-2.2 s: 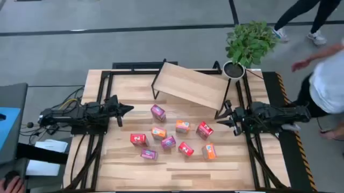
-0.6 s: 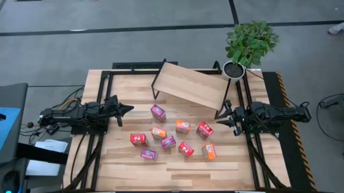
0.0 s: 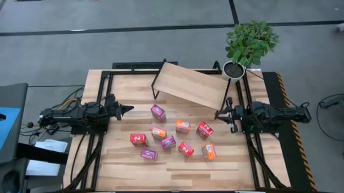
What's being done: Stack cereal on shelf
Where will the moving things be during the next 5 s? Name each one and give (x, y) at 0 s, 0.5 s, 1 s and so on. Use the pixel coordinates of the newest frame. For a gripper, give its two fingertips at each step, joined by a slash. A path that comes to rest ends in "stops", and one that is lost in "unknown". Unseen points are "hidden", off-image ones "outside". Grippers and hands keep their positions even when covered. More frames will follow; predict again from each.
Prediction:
robot's left gripper: (134, 107)/(134, 107) (134, 106)/(134, 106) (132, 107)/(132, 107) (107, 87)/(107, 88) (124, 88)/(120, 95) (129, 99)/(122, 107) (130, 99)/(124, 108) stops
robot's right gripper: (214, 117)/(214, 113) (216, 118)/(214, 116) (221, 113)/(219, 113) (248, 91)/(245, 87) (221, 99)/(218, 89) (210, 124)/(214, 118) (205, 132)/(210, 126) (203, 133)/(210, 123) (203, 130)/(209, 121) (202, 129)/(208, 121) (203, 129)/(207, 123)

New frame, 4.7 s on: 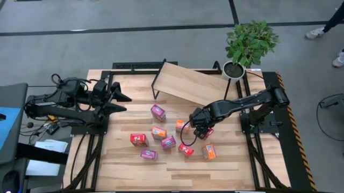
red cereal box: (205, 130) (205, 130) (202, 128) (191, 108) (181, 88) (173, 72) (178, 73) stops
robot's left gripper: (131, 100)/(126, 108) (131, 100)/(126, 108) (131, 100)/(126, 108) (131, 100)/(126, 108) (131, 100)/(126, 108) (131, 100)/(126, 108) (132, 99)/(127, 108) (132, 98)/(128, 106) (132, 98)/(128, 106) (133, 97)/(129, 105) (133, 91)/(131, 99)
robot's right gripper: (202, 129)/(207, 122) (203, 129)/(206, 124) (199, 125)/(202, 121) (195, 106)/(197, 103) (185, 81)/(188, 78) (177, 69)/(179, 66) (179, 72)/(181, 68) (177, 72)/(181, 66) (176, 71)/(180, 64) (177, 92)/(180, 86) (177, 90)/(177, 90)

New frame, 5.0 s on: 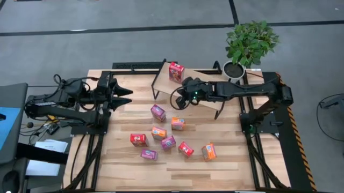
red cereal box: (176, 72) (176, 72) (176, 71) (176, 69) (176, 67) stops
robot's left gripper: (133, 91)/(131, 99) (132, 87)/(132, 93) (131, 84)/(132, 91) (131, 84)/(132, 90) (131, 85)/(133, 91) (131, 84)/(133, 90) (131, 83)/(133, 90) (130, 83)/(133, 89) (130, 83)/(133, 89) (130, 84)/(133, 90) (132, 88)/(133, 95)
robot's right gripper: (177, 90)/(177, 90) (177, 80)/(178, 80) (176, 78)/(176, 78) (173, 76)/(173, 76) (174, 73)/(174, 73) (173, 73)/(174, 73) (185, 71)/(185, 70) (183, 72)/(183, 72) (181, 93)/(182, 93) (190, 131)/(191, 125) (190, 149)/(192, 142)

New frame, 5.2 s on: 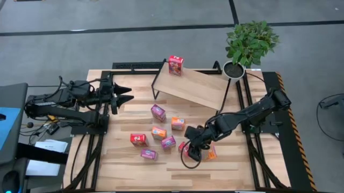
red cereal box: (186, 150) (186, 150) (186, 150) (186, 150) (185, 150) (185, 150) (184, 150) (184, 150) (184, 150) (184, 149) (184, 142)
robot's left gripper: (132, 89)/(134, 96) (132, 89)/(134, 96) (133, 93)/(134, 101) (133, 95)/(134, 102) stops
robot's right gripper: (188, 152)/(191, 145) (183, 164)/(185, 159) (187, 152)/(188, 149) (185, 154)/(188, 144) (184, 150)/(189, 140) (183, 151)/(188, 141) (182, 153)/(187, 143) (183, 151)/(188, 142) (182, 152)/(187, 142) (183, 151)/(187, 144) (183, 143)/(185, 139)

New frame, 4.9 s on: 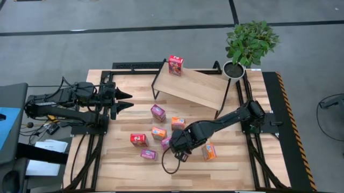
red cereal box: (184, 146) (185, 128) hidden (185, 76) (183, 75) (181, 74) (179, 75) stops
robot's left gripper: (133, 96)/(134, 104) (133, 96)/(134, 104) (132, 95)/(134, 103) (132, 93)/(134, 100) (131, 91)/(134, 97) stops
robot's right gripper: (183, 146)/(185, 142) (183, 121)/(185, 116) (184, 89)/(185, 84) (184, 79)/(186, 74) (182, 78)/(183, 73) (179, 75)/(181, 69) (179, 75)/(181, 68) (176, 73)/(178, 66) (185, 73)/(187, 67) (184, 79)/(184, 78) (180, 78)/(180, 77)

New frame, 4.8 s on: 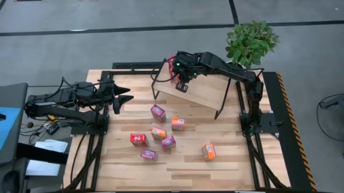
robot's left gripper: (131, 90)/(133, 96) (131, 90)/(133, 96) (130, 90)/(133, 96) (130, 90)/(133, 96) (130, 90)/(133, 97) (131, 121)/(131, 129) (127, 133)/(126, 142) (134, 130)/(132, 141) (136, 130)/(135, 143) (136, 132)/(136, 144) (136, 134)/(136, 142)
robot's right gripper: (181, 77)/(181, 77) (187, 79)/(187, 79) (182, 74)/(183, 73) (182, 74)/(183, 74) (176, 97)/(177, 94) (180, 118)/(181, 110) (183, 129)/(185, 121) (185, 131)/(187, 122) (187, 130)/(190, 121) stops

